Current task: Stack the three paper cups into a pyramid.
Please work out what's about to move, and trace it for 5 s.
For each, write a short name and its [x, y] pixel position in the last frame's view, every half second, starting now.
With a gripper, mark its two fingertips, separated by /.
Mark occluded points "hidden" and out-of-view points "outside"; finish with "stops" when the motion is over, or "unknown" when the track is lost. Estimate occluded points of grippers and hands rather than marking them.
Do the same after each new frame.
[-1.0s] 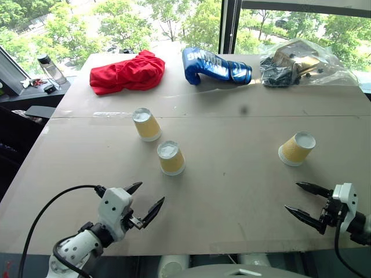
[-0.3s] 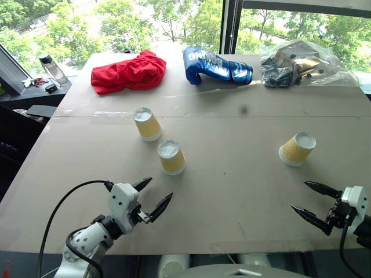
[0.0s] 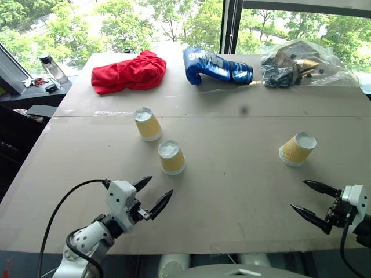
yellow paper cup: [172, 158] [172, 158] [172, 158] [173, 156] [175, 154] [187, 148] [205, 139] [219, 131] stops
left gripper: [152, 176]/[173, 189] [158, 149]/[181, 163] [161, 144]/[187, 156] [164, 144]/[189, 154] [167, 143]/[190, 150] [181, 137]/[201, 144] [202, 127]/[219, 135] [219, 120]/[233, 129] [216, 103]/[233, 120] [222, 130]/[229, 159] [215, 125]/[223, 153]
right gripper: [303, 181]/[290, 204] [270, 158]/[264, 192] [268, 158]/[262, 191] [269, 157]/[262, 190] [269, 156]/[261, 187] [275, 151]/[264, 179] [284, 142]/[269, 164] [292, 136]/[272, 153] [308, 129]/[283, 147] [323, 137]/[296, 145] [316, 136]/[290, 143]

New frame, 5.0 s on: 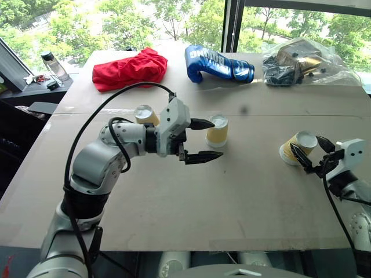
yellow paper cup: [217, 131] [214, 130] stops
yellow paper cup: [297, 149] [288, 145] [256, 137] [235, 133] [234, 135] [237, 136] stops
yellow paper cup: [148, 124] [148, 124] hidden hidden hidden [148, 124] [147, 123] [146, 122] [157, 108] [214, 97] [230, 106]
left gripper: [215, 125]/[223, 153] [202, 121]/[212, 148] [189, 122]/[202, 147] [180, 125]/[195, 147] [179, 126]/[194, 148] [130, 117]/[157, 125] [124, 115]/[150, 117] [130, 112]/[153, 112] [142, 98]/[165, 100] [208, 79]/[226, 91] [227, 85]/[243, 101]
right gripper: [316, 136]/[290, 143] [301, 132]/[279, 138] [268, 123]/[248, 131] [245, 119]/[227, 129] [243, 114]/[225, 127] [265, 120]/[252, 143] [268, 130]/[257, 157] [271, 130]/[259, 159] [273, 126]/[260, 154] [290, 123]/[274, 148] [294, 124]/[276, 148]

